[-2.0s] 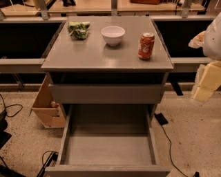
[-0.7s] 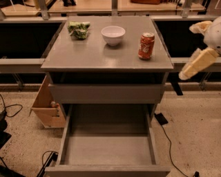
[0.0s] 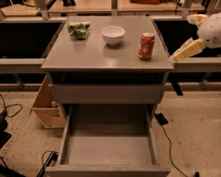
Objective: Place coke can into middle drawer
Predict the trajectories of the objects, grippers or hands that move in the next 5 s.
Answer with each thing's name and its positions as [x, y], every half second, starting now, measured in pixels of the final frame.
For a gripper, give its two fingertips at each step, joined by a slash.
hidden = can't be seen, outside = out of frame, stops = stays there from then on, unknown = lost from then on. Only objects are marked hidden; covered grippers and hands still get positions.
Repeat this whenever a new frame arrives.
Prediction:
red coke can: [146, 46] [146, 46] [146, 46] [146, 46] [146, 46] [146, 46] [143, 48] [143, 48] [143, 48] [139, 46] [134, 54]
robot gripper: [171, 60]/[188, 19] [170, 60]/[187, 19] [158, 56]/[176, 19] [145, 52]/[165, 21] [140, 50]/[157, 26] [134, 49]/[150, 32] [134, 46]/[142, 36] [135, 45]/[142, 37] [135, 45]/[141, 37] [131, 44]/[138, 34] [126, 53]/[133, 40]

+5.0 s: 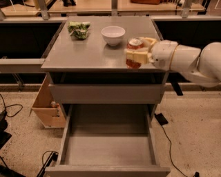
red coke can: [134, 54] [129, 76] [126, 88] [120, 98] [113, 113] [110, 125] [107, 134] [104, 139] [104, 140] [103, 142] [102, 144]
robot gripper: [126, 53]/[133, 40] [121, 76]/[128, 64] [118, 88]/[125, 76] [112, 98]/[119, 86] [106, 114]/[112, 103] [103, 126]/[109, 115] [100, 135]/[106, 124] [99, 141]/[104, 129] [98, 143]/[103, 131] [98, 148]/[106, 128] [98, 152]/[108, 125]

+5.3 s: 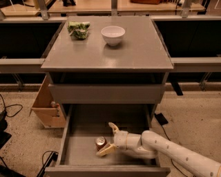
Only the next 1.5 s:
robot gripper: [97, 155]/[109, 124] [96, 152]/[107, 121] [95, 147]/[106, 112] [95, 143]/[105, 105]

